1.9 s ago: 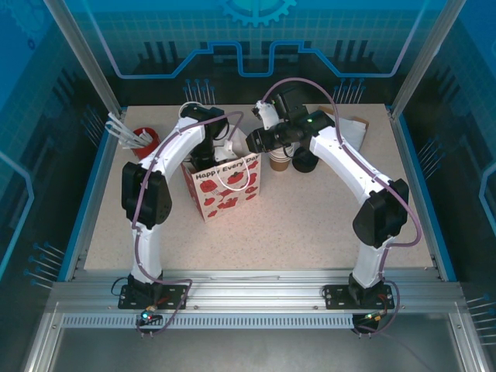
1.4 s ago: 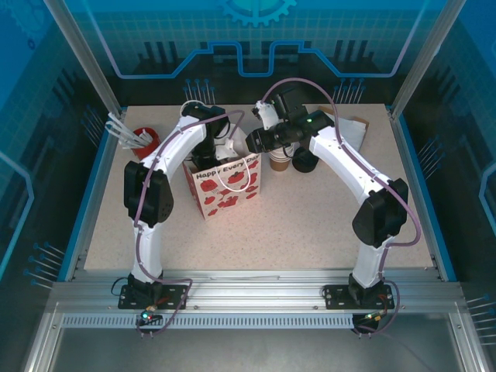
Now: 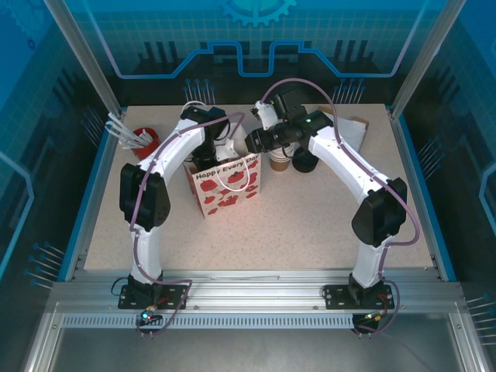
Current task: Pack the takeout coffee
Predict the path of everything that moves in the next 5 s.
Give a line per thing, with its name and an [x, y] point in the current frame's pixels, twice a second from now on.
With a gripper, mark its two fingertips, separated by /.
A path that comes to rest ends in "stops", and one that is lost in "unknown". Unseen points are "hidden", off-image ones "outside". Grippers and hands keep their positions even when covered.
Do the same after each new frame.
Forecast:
robot's left gripper: [206, 173]/[214, 185] [207, 170]/[217, 185] [207, 168]/[218, 185] [206, 165]/[219, 184] [206, 163]/[218, 182] [206, 155]/[219, 175] [207, 147]/[221, 167] [209, 133]/[225, 153] [210, 121]/[230, 138] [212, 125]/[231, 134] [227, 132]/[245, 139]
robot's right gripper: [248, 146]/[256, 143] [248, 146]/[256, 143] [248, 146]/[256, 143] [248, 146]/[256, 143] [248, 146]/[256, 143] [248, 146]/[256, 143] [247, 146]/[256, 143] [247, 146]/[257, 142] [244, 144]/[259, 140] [241, 135]/[261, 129] [313, 133]/[336, 134]

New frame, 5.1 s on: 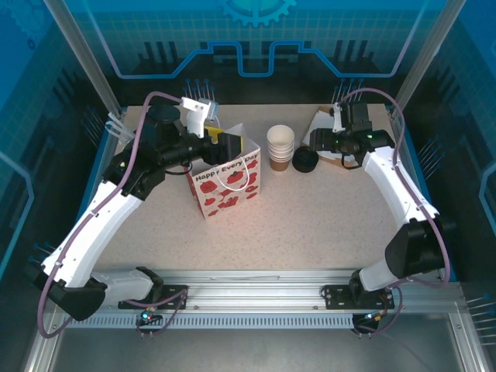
white wrapped straw: [129, 131] [129, 131] [129, 131] [129, 131] [131, 131] [135, 126] [139, 121] [157, 108] [198, 138] hidden hidden
robot's left gripper: [224, 133]/[243, 139] [207, 135]/[228, 141] [124, 129]/[144, 121] [137, 128]/[152, 123] [144, 130]/[151, 128] [147, 129]/[148, 129] [139, 112]/[140, 112] [130, 106]/[131, 106] [182, 140]/[182, 140] [216, 145]/[217, 145] [209, 121]/[223, 122]
robot's right gripper: [315, 139]/[337, 140] [320, 145]/[337, 146] [285, 134]/[304, 129] [282, 139]/[299, 134] [281, 141]/[298, 136] [280, 142]/[297, 138] [280, 144]/[297, 139] [283, 141]/[301, 136] [286, 145]/[303, 140] [288, 146]/[307, 141] [323, 136]/[342, 138]

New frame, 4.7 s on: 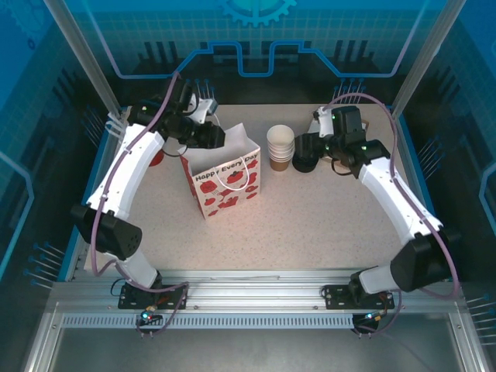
white paper napkin: [335, 136] [335, 136] [335, 136] [335, 135] [335, 130] [324, 109] [292, 111] [265, 108] [240, 102] [219, 113] [208, 130]
robot's left gripper: [215, 143]/[223, 143] [206, 121]/[220, 122] [205, 122]/[218, 124] [206, 127]/[219, 129] [204, 130]/[218, 132] [226, 125]/[241, 129] [258, 108]/[275, 107] [276, 105]/[282, 104] [245, 93]/[246, 93] [207, 107]/[208, 108] [203, 120]/[203, 120]
robot's right gripper: [298, 142]/[318, 140] [329, 138]/[348, 139] [327, 146]/[338, 147] [331, 146]/[334, 146] [334, 133]/[335, 133] [335, 121]/[336, 121] [296, 126]/[296, 126] [293, 126]/[293, 126] [287, 137]/[298, 132] [288, 145]/[301, 139] [288, 146]/[301, 140]

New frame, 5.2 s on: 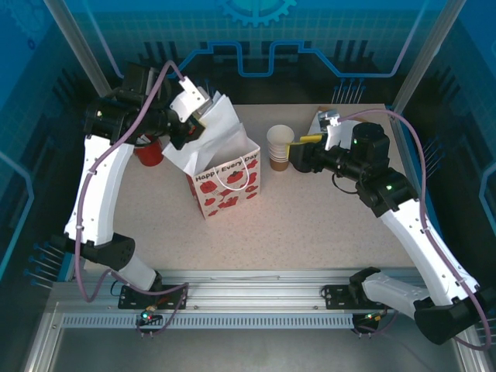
white paper napkin: [205, 136] [215, 145] [216, 148] [218, 151] [220, 154] stops
robot's left gripper: [203, 128]/[204, 128] [213, 136]/[213, 137] [210, 132]/[222, 141] [206, 134]/[219, 143] [223, 151]/[225, 152] [221, 149]/[231, 156] [178, 125]/[201, 135] [124, 171]/[154, 162] [143, 186]/[169, 179] [152, 176]/[177, 172] [156, 176]/[182, 173]
robot's right gripper: [287, 146]/[301, 140] [286, 146]/[299, 141] [287, 147]/[301, 142] [286, 150]/[301, 146] [285, 151]/[301, 147] [284, 152]/[299, 148] [292, 145]/[312, 140] [334, 158]/[365, 159] [329, 180]/[357, 180] [323, 174]/[350, 172] [322, 172]/[349, 170]

